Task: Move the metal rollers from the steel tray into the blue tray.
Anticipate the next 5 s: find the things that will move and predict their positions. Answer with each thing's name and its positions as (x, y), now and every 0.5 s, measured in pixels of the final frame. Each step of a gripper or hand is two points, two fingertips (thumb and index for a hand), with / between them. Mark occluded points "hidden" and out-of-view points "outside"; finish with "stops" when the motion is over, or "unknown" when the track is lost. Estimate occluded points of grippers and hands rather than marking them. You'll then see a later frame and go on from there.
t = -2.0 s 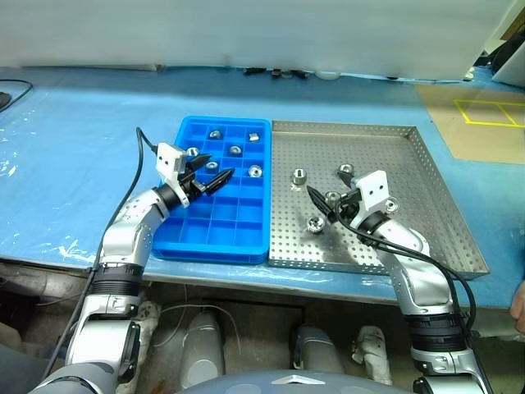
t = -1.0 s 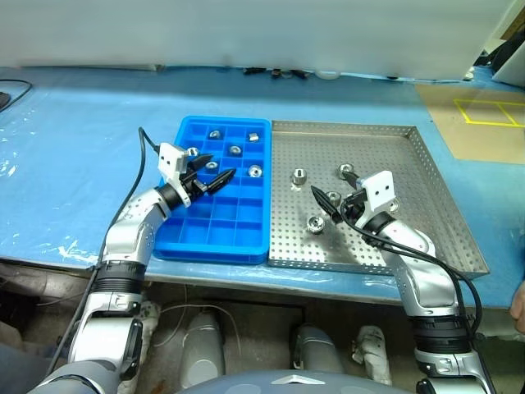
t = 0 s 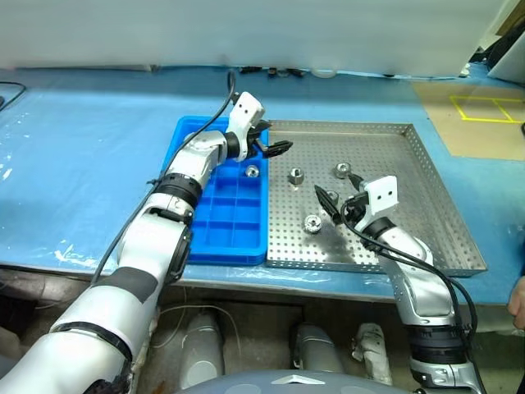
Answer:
metal roller: (313, 223) (310, 223) (307, 222) (297, 218) (286, 213) (277, 204) (289, 168) hidden hidden hidden hidden
metal roller: (331, 199) (327, 198) (324, 197) hidden hidden hidden (288, 190) stops
metal roller: (296, 176) (293, 175) (290, 175) hidden hidden (255, 173) stops
metal roller: hidden hidden (381, 199) (369, 195) (353, 189) (340, 184) (338, 183) hidden hidden hidden hidden
left gripper: (272, 124)/(293, 143) (283, 145)/(302, 162) (295, 167)/(312, 181) (310, 179)/(322, 201) (306, 190)/(312, 217) (304, 197)/(303, 227) (320, 158)/(326, 186) (331, 158)/(339, 177) (334, 167)/(342, 181) (338, 176)/(345, 185) (328, 166)/(335, 177)
right gripper: (314, 185)/(348, 172) (316, 193)/(351, 182) (318, 202)/(354, 192) (331, 207)/(370, 201) (345, 211)/(388, 210) (354, 213)/(398, 215) (345, 209)/(387, 207) (313, 204)/(351, 192) (300, 198)/(336, 184) (287, 193)/(322, 176) (298, 195)/(323, 184)
hand on the left: (510, 308)/(517, 327) (508, 305)/(514, 322) (506, 302)/(512, 317) (509, 292)/(509, 305) (512, 280)/(505, 291) (514, 269)/(500, 277) (509, 267)/(496, 275) (506, 266)/(493, 274) (503, 267)/(489, 275) (500, 268)/(486, 275) (499, 265)/(485, 273)
hand on the right: outside outside outside outside outside (507, 272)/(491, 268) (498, 273)/(481, 266) (487, 272)/(475, 268) (469, 269)/(464, 273) (451, 265)/(454, 277) (448, 261)/(449, 270)

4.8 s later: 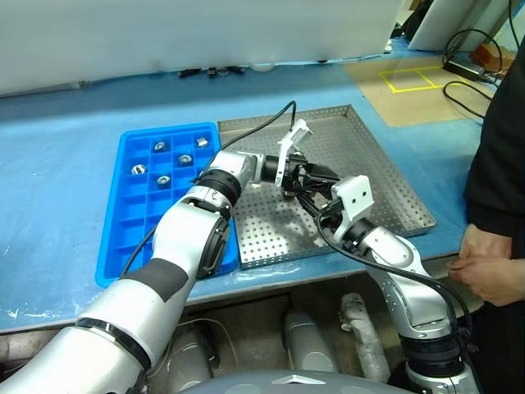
metal roller: hidden (316, 196) (318, 182) (317, 180) (315, 178) (313, 177) (310, 176) (278, 160) (238, 140) (186, 158) (180, 167)
metal roller: (290, 190) (289, 189) (299, 190) (300, 190) (301, 190) (303, 190) (307, 190) hidden hidden hidden hidden
metal roller: (256, 176) (254, 174) (264, 175) hidden hidden hidden hidden hidden (289, 173) hidden hidden
metal roller: hidden (338, 184) hidden hidden hidden hidden hidden hidden (378, 196) (398, 207) (403, 210)
left gripper: (340, 177)/(344, 188) (312, 149)/(322, 160) (310, 163)/(320, 172) (315, 164)/(324, 172) (320, 166)/(327, 173) (318, 167)/(326, 174) (313, 168)/(320, 175) (281, 153)/(288, 160) (241, 133)/(249, 141) (190, 150)/(199, 158) (182, 158)/(193, 166)
right gripper: (296, 194)/(322, 180) (300, 198)/(324, 190) (303, 184)/(325, 174) (302, 183)/(324, 171) (301, 182)/(323, 169) (297, 181)/(320, 166) (293, 181)/(316, 163) (287, 177)/(313, 158) (281, 171)/(306, 154) (259, 171)/(280, 153) (248, 174)/(266, 156)
hand on the left: (500, 266)/(486, 274) (498, 263)/(484, 272) (513, 273)/(497, 281) (514, 275)/(498, 282) (515, 277)/(498, 284) (516, 279)/(500, 286) (518, 282)/(502, 289) outside outside outside outside
hand on the right: (449, 264)/(450, 273) (446, 257)/(449, 266) (459, 267)/(460, 276) (461, 268)/(462, 278) (463, 270)/(464, 279) (465, 272)/(466, 281) (468, 275)/(468, 284) (475, 283)/(475, 292) (484, 293)/(482, 303) (504, 322)/(502, 333) (508, 328)/(505, 339)

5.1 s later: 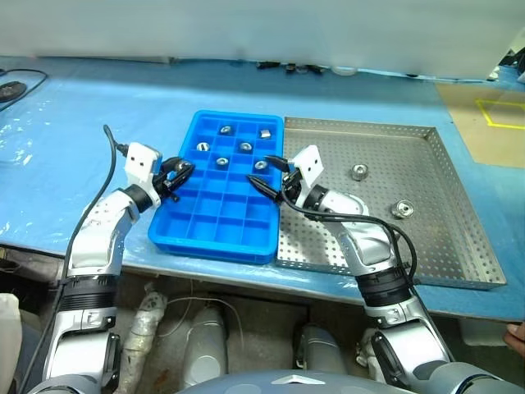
metal roller: (182, 167) (191, 178) (193, 178) (176, 185) (160, 190) (148, 198) (138, 203) hidden (153, 195) (169, 187) (181, 181)
metal roller: hidden (344, 199) hidden hidden (313, 191) (302, 191) (289, 184) (264, 154) (215, 135) (192, 178) (171, 211)
metal roller: hidden hidden hidden hidden (278, 174) (266, 172) (258, 171) (258, 171) (272, 172) hidden hidden
metal roller: hidden (388, 230) (386, 228) hidden hidden hidden (335, 209) (335, 209) (349, 214) hidden hidden
metal roller: (402, 209) (399, 207) (398, 205) (380, 198) (363, 190) (351, 185) (342, 182) hidden hidden hidden (390, 205)
left gripper: (183, 158)/(194, 166) (184, 160)/(203, 172) (212, 111)/(231, 127) (262, 127)/(278, 144) (314, 157)/(329, 176) (305, 171)/(319, 186) (295, 173)/(308, 184) (276, 138)/(286, 150) (233, 119)/(241, 130) (210, 160)/(217, 171) (188, 193)/(196, 204)
right gripper: (247, 175)/(265, 157) (250, 176)/(269, 158) (266, 171)/(287, 154) (298, 175)/(324, 163) (326, 180)/(358, 172) (329, 184)/(361, 179) (327, 184)/(359, 177) (311, 166)/(341, 156) (282, 150)/(308, 135) (262, 159)/(285, 142) (247, 167)/(268, 148)
hand on the left: outside outside outside outside (522, 291)/(505, 299) (511, 276)/(496, 284) (503, 265)/(488, 273) (504, 266)/(489, 274) (519, 283)/(503, 291) outside outside
hand on the right: (508, 328)/(504, 338) (504, 323)/(502, 334) (503, 321)/(501, 332) (488, 302)/(487, 313) (476, 285)/(474, 295) (461, 270)/(461, 280) (451, 259)/(451, 269) (453, 260)/(452, 270) (471, 277)/(470, 288) (486, 301)/(484, 311) (499, 320)/(495, 330)

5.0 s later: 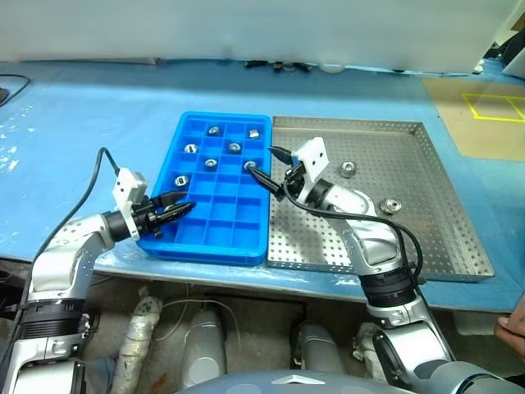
metal roller: (181, 181) (182, 180) (183, 179) (183, 179) (168, 186) (157, 190) (156, 191) (156, 191) (157, 191) hidden hidden
metal roller: (171, 211) (168, 218) (170, 223) (172, 225) (159, 233) (150, 238) (149, 239) (148, 240) (149, 240) hidden (178, 224)
metal roller: hidden hidden hidden (297, 173) (283, 173) (273, 173) (272, 174) (272, 174) (287, 155) (255, 115) (192, 169)
metal roller: hidden hidden (377, 225) hidden (349, 214) (349, 214) hidden hidden hidden hidden (387, 229)
metal roller: (390, 205) (388, 203) (388, 203) hidden (359, 190) (358, 190) (358, 190) (358, 190) hidden hidden (399, 207)
left gripper: (188, 193)/(196, 204) (177, 198)/(186, 209) (176, 188)/(187, 203) (223, 144)/(239, 158) (270, 138)/(288, 150) (276, 157)/(293, 164) (270, 166)/(287, 171) (269, 168)/(285, 172) (290, 149)/(305, 157) (259, 109)/(271, 120) (197, 163)/(207, 172)
right gripper: (247, 167)/(268, 148) (249, 168)/(271, 151) (251, 171)/(273, 154) (277, 161)/(301, 146) (315, 162)/(345, 151) (329, 170)/(362, 163) (327, 175)/(359, 169) (324, 178)/(355, 171) (315, 164)/(348, 154) (281, 146)/(308, 132) (243, 149)/(265, 131)
hand on the right: (499, 320)/(495, 330) (496, 317)/(493, 328) (495, 315)/(492, 327) (494, 313)/(491, 324) (480, 295)/(478, 305) (469, 282)/(468, 292) (469, 282)/(468, 292) (469, 282)/(468, 292) (473, 283)/(471, 294) (482, 292)/(479, 302) (504, 323)/(501, 335)

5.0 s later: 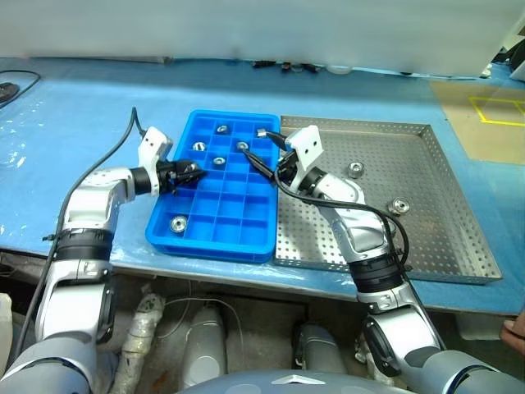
metal roller: (178, 224) (172, 226) hidden hidden hidden hidden hidden hidden hidden (155, 236) (166, 230)
metal roller: (192, 169) (205, 194) (202, 202) (198, 209) hidden hidden hidden hidden (189, 216) (186, 217) (196, 213)
metal roller: (387, 229) hidden hidden (371, 222) (365, 220) (356, 212) (357, 215) (358, 216) (356, 215) (346, 188) (285, 173)
metal roller: (399, 207) (390, 203) (386, 201) (383, 199) (377, 195) (371, 192) (373, 193) (373, 194) (373, 194) hidden (390, 200)
left gripper: (197, 163)/(207, 172) (212, 187)/(221, 199) (243, 175)/(254, 188) (275, 163)/(287, 177) (292, 157)/(304, 173) (296, 159)/(307, 174) (292, 163)/(304, 177) (288, 163)/(300, 177) (282, 166)/(294, 183) (269, 162)/(278, 181) (231, 173)/(240, 195)
right gripper: (243, 149)/(265, 131) (246, 158)/(269, 140) (297, 164)/(324, 151) (348, 170)/(378, 162) (365, 195)/(397, 186) (351, 209)/(380, 197) (338, 211)/(366, 198) (334, 211)/(360, 198) (338, 206)/(352, 199) (327, 179)/(339, 173) (267, 166)/(277, 158)
hand on the right: (504, 323)/(501, 335) (497, 315)/(493, 327) (501, 309)/(500, 323) (505, 302)/(506, 320) (503, 292)/(505, 313) (494, 285)/(497, 306) (495, 287)/(495, 306) (488, 292)/(491, 306) (485, 292)/(489, 305) (482, 290)/(484, 301) (490, 304)/(488, 315)

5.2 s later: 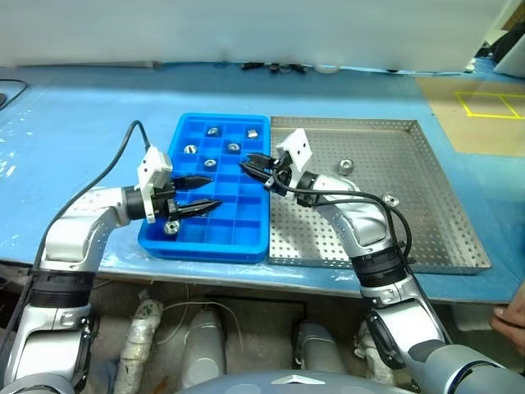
metal roller: hidden (185, 180) (185, 180) hidden hidden hidden hidden hidden hidden (175, 186) (185, 179)
metal roller: (201, 211) (203, 210) (204, 209) (204, 208) (198, 211) (191, 214) (192, 207) (189, 168) (233, 149) (296, 176) hidden
metal roller: (256, 168) (255, 187) (250, 204) (249, 209) (242, 209) (237, 212) (238, 212) (238, 212) (239, 212) (241, 212) (248, 211)
metal roller: (390, 200) (390, 203) (391, 204) (392, 203) (381, 199) (373, 196) (371, 197) (371, 196) (352, 188) (309, 173) (280, 167)
left gripper: (213, 180)/(222, 202) (203, 185)/(214, 205) (205, 181)/(216, 201) (225, 171)/(235, 191) (275, 163)/(283, 183) (289, 165)/(296, 186) (286, 166)/(294, 187) (281, 165)/(289, 184) (268, 161)/(277, 179) (240, 153)/(251, 169) (217, 154)/(230, 169)
right gripper: (239, 163)/(247, 154) (240, 183)/(246, 174) (237, 198)/(243, 189) (276, 171)/(292, 161) (361, 166)/(381, 165) (361, 189)/(376, 186) (360, 195)/(372, 191) (358, 196)/(375, 191) (338, 190)/(358, 184) (294, 176)/(316, 167) (267, 172)/(287, 161)
hand on the left: outside outside outside outside outside (223, 174)/(206, 168) (200, 207)/(187, 201) (193, 170)/(185, 163) (243, 143)/(235, 133) (320, 146)/(304, 145) outside
hand on the right: (495, 311)/(491, 322) (497, 315)/(493, 326) (498, 315)/(494, 326) (500, 317)/(497, 328) (495, 301)/(498, 316) (483, 289)/(488, 309) (478, 289)/(484, 310) (485, 291)/(490, 311) (484, 298)/(489, 318) (473, 316)/(477, 335) (483, 309)/(476, 310)

